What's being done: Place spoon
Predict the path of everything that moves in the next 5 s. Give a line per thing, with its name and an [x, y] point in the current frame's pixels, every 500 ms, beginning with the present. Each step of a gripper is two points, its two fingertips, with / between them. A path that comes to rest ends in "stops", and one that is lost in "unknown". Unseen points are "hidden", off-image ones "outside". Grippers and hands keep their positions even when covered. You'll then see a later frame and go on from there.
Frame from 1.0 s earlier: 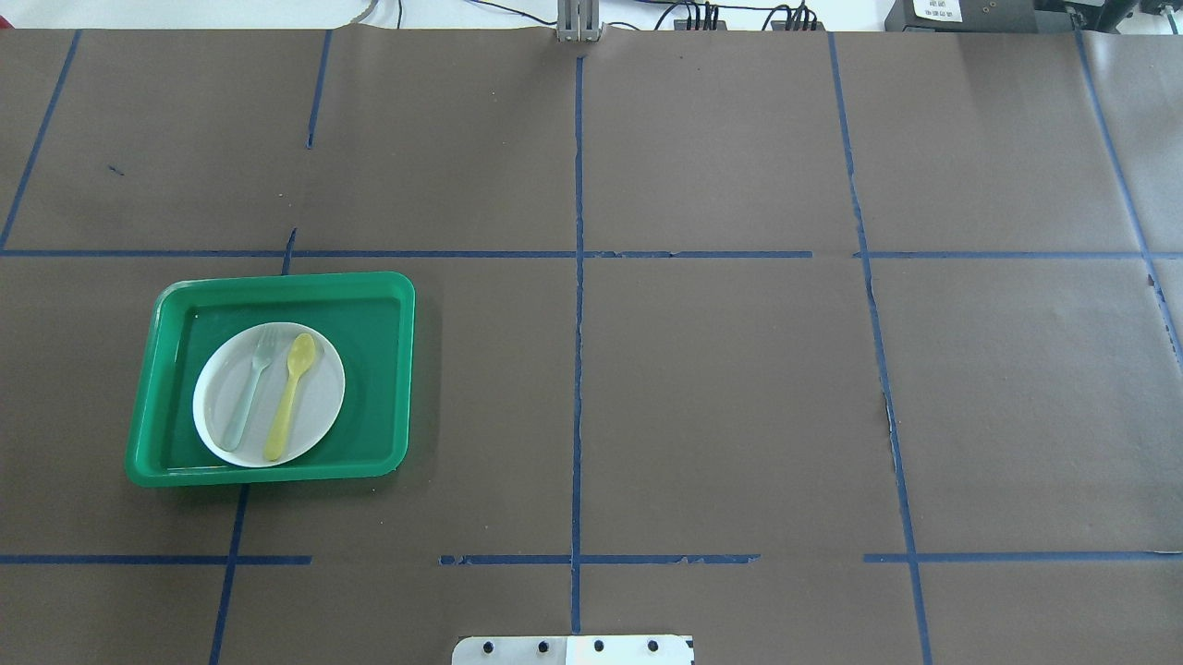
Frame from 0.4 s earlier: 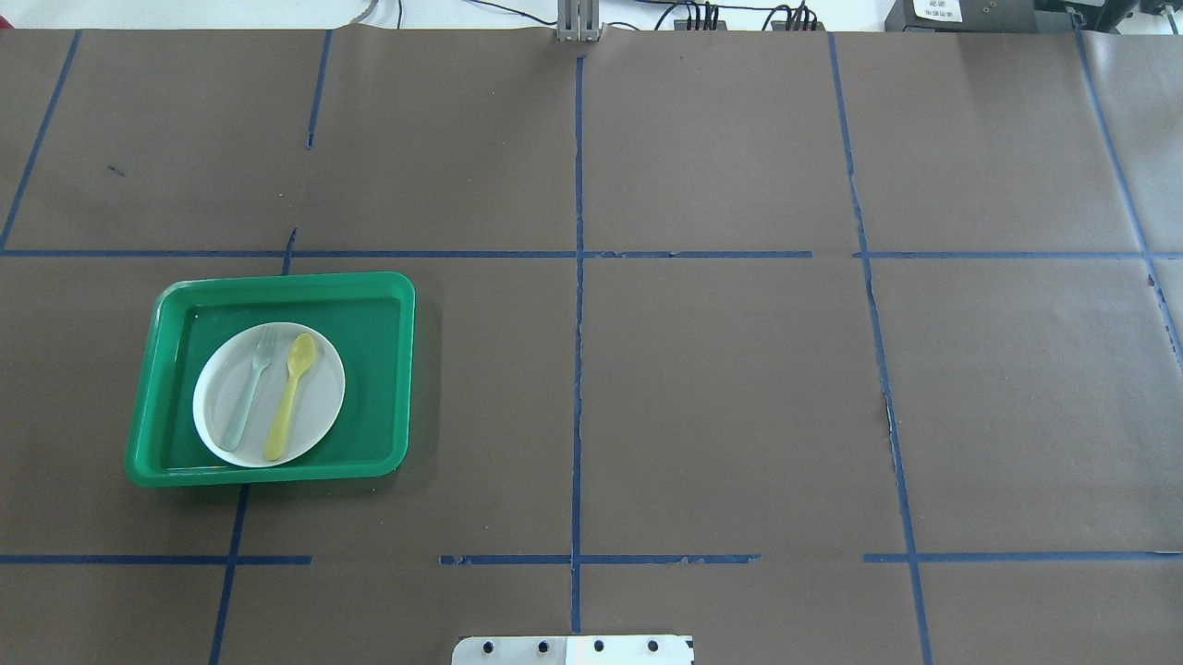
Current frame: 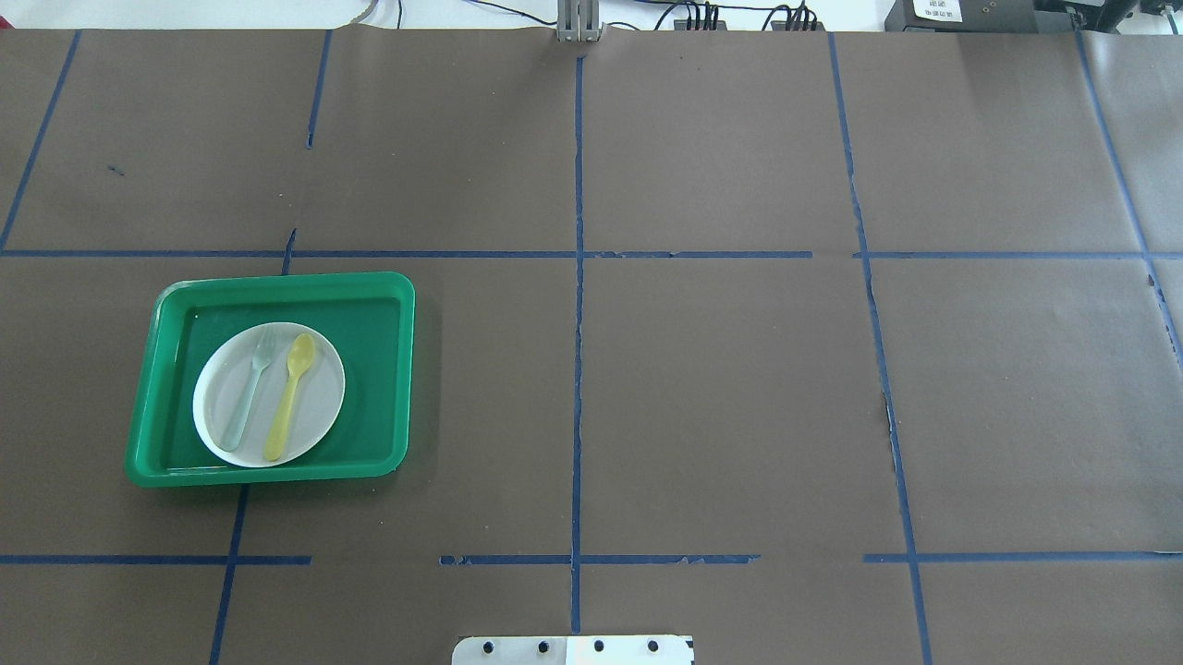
yellow plastic spoon: [290, 392] [290, 392] [290, 392] [290, 392] [290, 392] [290, 392] [289, 393] [289, 392] [328, 371] [359, 365] [365, 368]
robot's left gripper: outside outside/[53, 252] [164, 335]/[238, 336] [237, 379]/[296, 379] [266, 389]/[296, 389] [267, 390]/[298, 390] [274, 392]/[299, 392] [284, 388]/[295, 388] [325, 367]/[336, 367] [354, 364]/[365, 363] [306, 346]/[365, 341]

